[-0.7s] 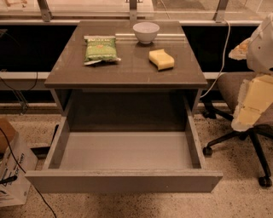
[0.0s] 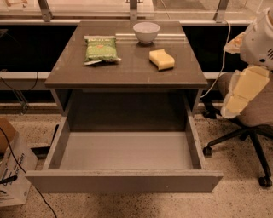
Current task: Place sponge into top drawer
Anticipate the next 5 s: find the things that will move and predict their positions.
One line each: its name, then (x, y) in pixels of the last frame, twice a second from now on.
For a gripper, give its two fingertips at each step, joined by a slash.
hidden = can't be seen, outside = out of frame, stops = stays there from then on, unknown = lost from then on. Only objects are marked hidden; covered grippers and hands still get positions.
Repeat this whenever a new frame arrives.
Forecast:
robot gripper: (226, 116)/(224, 49) (215, 107)/(216, 46) (203, 99)/(208, 43) (190, 91)/(200, 46) (185, 86)/(199, 49) (179, 82)/(195, 49) (168, 78)/(186, 46) (160, 74)/(179, 42) (158, 72)/(178, 42) (158, 71)/(179, 44) (162, 68)/(177, 48)

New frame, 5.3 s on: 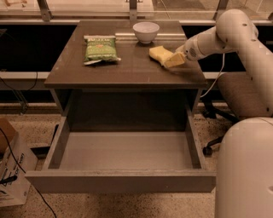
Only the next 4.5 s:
yellow sponge: (162, 56) (160, 56) (159, 57) (160, 52) (156, 59) (151, 78) (149, 106) (147, 135) (148, 150) (150, 149)
robot gripper: (165, 65)/(175, 52) (168, 63)/(170, 57) (168, 63)/(170, 58) (170, 59)/(171, 54) (167, 67)/(168, 61) (162, 85)/(164, 79) (160, 114)/(162, 108) (157, 142)/(159, 137) (159, 157)/(161, 152) (159, 156)/(162, 150)

